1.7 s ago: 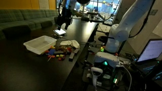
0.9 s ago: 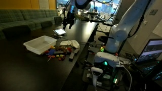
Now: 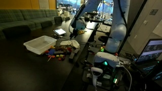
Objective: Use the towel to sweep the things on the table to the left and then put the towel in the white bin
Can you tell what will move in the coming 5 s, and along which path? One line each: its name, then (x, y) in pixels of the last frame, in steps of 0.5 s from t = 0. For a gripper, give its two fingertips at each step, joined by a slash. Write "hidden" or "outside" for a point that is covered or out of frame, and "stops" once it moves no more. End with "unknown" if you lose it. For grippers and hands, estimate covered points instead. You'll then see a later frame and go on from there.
white towel: (71, 44) (71, 44) (71, 44) (71, 44) (71, 44) (73, 45) (75, 46) (75, 47) (74, 50) (69, 57) (61, 68)
grey rectangular block: (72, 57) (72, 57) (72, 57) (72, 57) (72, 57) (72, 57) (72, 57) (71, 58) (67, 62) (56, 70) (38, 82)
long grey block: (76, 51) (76, 51) (76, 51) (76, 51) (76, 51) (76, 51) (76, 51) (75, 52) (73, 56) (65, 64) (53, 77)
dark grey eraser block: (59, 53) (59, 53) (59, 53) (59, 53) (59, 53) (59, 53) (59, 53) (59, 53) (58, 53) (52, 55) (39, 59)
blue soft toy: (51, 52) (51, 52) (51, 52) (51, 52) (51, 52) (51, 52) (51, 52) (51, 52) (50, 53) (45, 54) (36, 57)
yellow pencil: (50, 58) (50, 58) (50, 58) (50, 58) (50, 58) (50, 58) (50, 58) (50, 58) (49, 59) (46, 62) (36, 66)
brown plush toy: (61, 49) (61, 49) (61, 49) (61, 49) (61, 49) (61, 49) (61, 49) (61, 49) (60, 49) (58, 51) (52, 55)
red plush vegetable with green leaves: (69, 50) (69, 50) (69, 50) (69, 50) (69, 50) (69, 50) (69, 50) (69, 50) (68, 51) (63, 54) (51, 60)
small yellow tub: (62, 56) (62, 56) (62, 56) (62, 56) (62, 56) (62, 56) (62, 56) (62, 56) (62, 56) (59, 59) (49, 65)
small red ball toy: (47, 52) (47, 52) (47, 52) (47, 52) (47, 52) (47, 52) (47, 52) (47, 52) (46, 52) (41, 54) (33, 54)
orange disc: (50, 56) (50, 56) (50, 56) (50, 56) (50, 56) (50, 56) (50, 56) (50, 56) (49, 57) (44, 59) (31, 64)
orange disc: (53, 57) (53, 57) (53, 57) (53, 57) (53, 57) (53, 57) (53, 57) (53, 57) (53, 57) (51, 59) (42, 63)
yellow disc: (58, 56) (58, 56) (58, 56) (58, 56) (58, 56) (58, 56) (58, 56) (58, 56) (57, 56) (55, 58) (46, 62)
gripper: (74, 38)/(71, 39) (74, 42)/(71, 44) (75, 45)/(71, 46) (74, 45)/(71, 46) (75, 45)/(74, 45) (79, 45)/(79, 45) (81, 46)/(81, 46) (79, 49)/(79, 49) (76, 53)/(75, 53) (70, 60)/(70, 60) (60, 69)/(60, 69)

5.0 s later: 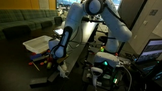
white towel: (61, 68) (56, 66) (51, 64) (59, 53) (68, 44) (70, 41) (64, 47) (59, 50) (54, 53) (48, 57) (41, 62)
grey rectangular block: (38, 82) (37, 83) (35, 84) (34, 84) (34, 84) (34, 84) (34, 84) (34, 84) (34, 84) (34, 84) (33, 86)
long grey block: (53, 77) (50, 81) (46, 84) stops
dark grey eraser block: (39, 59) (38, 59) (38, 59) (39, 59) (39, 59) (39, 59) (39, 59) (39, 59) (38, 59) (33, 62) (25, 66)
blue soft toy: (36, 57) (36, 57) (36, 57) (36, 57) (36, 57) (36, 57) (36, 57) (36, 57) (36, 57) (32, 58) (25, 61)
yellow pencil: (36, 66) (35, 66) (35, 66) (31, 68) (30, 68) (30, 68) (30, 68) (30, 68) (30, 68) (28, 69) (21, 72)
brown plush toy: (52, 55) (52, 55) (52, 55) (52, 55) (52, 55) (52, 55) (52, 55) (52, 56) (51, 57) (46, 63) (40, 71)
red plush vegetable with green leaves: (51, 60) (48, 61) (45, 63) (48, 62) (51, 62) (51, 62) (51, 62) (51, 62) (50, 62) (49, 67) (49, 72)
small yellow tub: (49, 65) (45, 66) (41, 67) (34, 69) (36, 68) (34, 69) (36, 69) (35, 69) (35, 69) (34, 69) (29, 73)
orange disc: (31, 64) (31, 64) (31, 64) (29, 64) (29, 64) (29, 64) (29, 64) (29, 64) (29, 64) (24, 66) (15, 69)
orange disc: (42, 63) (41, 63) (40, 63) (39, 63) (39, 63) (39, 63) (39, 63) (39, 63) (39, 63) (35, 66) (27, 71)
orange disc: hidden hidden (49, 71) (49, 71) (49, 71) (49, 71) (49, 71) (49, 71) (49, 71) (49, 72) (51, 76)
yellow disc: (46, 62) hidden hidden hidden (43, 61) (43, 61) (43, 61) (43, 61) (42, 61) (39, 64) (32, 69)
gripper: (60, 69)/(60, 69) (50, 75)/(50, 75) (47, 66)/(47, 66) (58, 52)/(58, 52) (67, 44)/(67, 44) (69, 40)/(69, 40) (63, 45)/(63, 45) (57, 49)/(57, 49) (52, 51)/(52, 51) (46, 55)/(46, 55) (38, 62)/(38, 62)

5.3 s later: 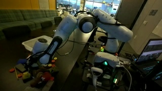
white towel: (35, 65) (30, 64) (37, 57) (54, 50) (66, 50) (66, 56) (59, 66) (49, 76) (46, 73) (50, 63) (56, 55)
long grey block: (48, 86) (48, 86) (48, 86) (48, 86) (48, 86) (48, 86) (48, 87) (47, 89) stops
dark grey eraser block: (21, 68) (17, 71) stops
blue soft toy: (23, 62) (18, 64) stops
yellow pencil: (16, 73) (11, 77) (11, 77) (11, 77) (11, 77) (11, 77) (11, 77) (10, 77) (8, 78) stops
brown plush toy: (37, 76) (35, 76) (35, 76) (35, 76) (35, 76) (35, 76) (34, 76) (29, 79) (27, 80) stops
red plush vegetable with green leaves: (49, 75) (49, 74) (49, 75) (49, 75) (49, 75) (49, 75) (46, 76) (37, 86) (35, 86) (36, 85) (36, 85)
small yellow tub: (26, 77) (24, 81) (25, 87) (25, 86) (25, 86) (25, 86) (24, 87) (19, 87) (15, 88) stops
orange disc: (12, 70) (7, 73) stops
orange disc: (20, 75) (14, 80) (14, 80) (14, 80) (14, 80) (14, 80) (14, 80) (13, 80) (11, 81) stops
orange disc: (52, 79) (52, 79) (52, 79) (52, 79) (52, 79) (52, 79) (52, 79) hidden hidden (50, 83) (50, 83)
yellow disc: (25, 73) (21, 77) (21, 77) (21, 77) (21, 77) (21, 77) (20, 77) (19, 78) (16, 79) stops
gripper: (31, 67)/(31, 67) (24, 66)/(24, 66) (32, 56)/(31, 56) (52, 49)/(52, 49) (66, 48)/(66, 48) (65, 58)/(65, 58) (57, 70)/(57, 70) (44, 79)/(44, 79) (40, 77)/(40, 77) (47, 62)/(47, 62) (57, 53)/(57, 53)

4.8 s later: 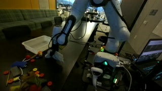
white towel: (55, 55) (57, 54) (55, 57) (48, 60) (40, 64) (30, 68) (21, 64) (19, 50) (30, 39) (38, 41) (38, 43)
dark grey eraser block: (15, 72) (15, 72) (15, 72) (15, 72) (15, 72) (13, 72) (11, 73) stops
blue soft toy: (19, 65) (19, 65) (19, 65) (19, 65) (17, 65) (13, 66) (7, 66) (5, 67) stops
yellow pencil: (8, 78) (8, 78) (8, 78) (8, 78) (8, 78) (6, 79) (5, 80) stops
yellow and orange container: (40, 54) (40, 54) (40, 54) (36, 55) hidden hidden (25, 59) stops
small red ball toy: (28, 57) (28, 57) (28, 57) (27, 57) (24, 57) hidden hidden hidden (19, 58) stops
orange disc: (6, 73) (6, 73) (6, 73) (6, 73) (5, 73) (3, 74) (2, 74) stops
gripper: (53, 56)/(53, 56) (58, 51)/(58, 51) (51, 57)/(51, 57) (42, 61)/(42, 61) (34, 63)/(34, 63) (24, 69)/(24, 70) (14, 65)/(14, 65) (11, 44)/(11, 44) (28, 33)/(28, 33) (38, 32)/(35, 33) (36, 31)/(30, 33)

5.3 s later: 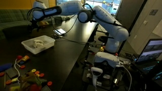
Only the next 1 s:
gripper: (38, 31)/(31, 33) (45, 32)/(39, 33) (53, 32)/(46, 33)

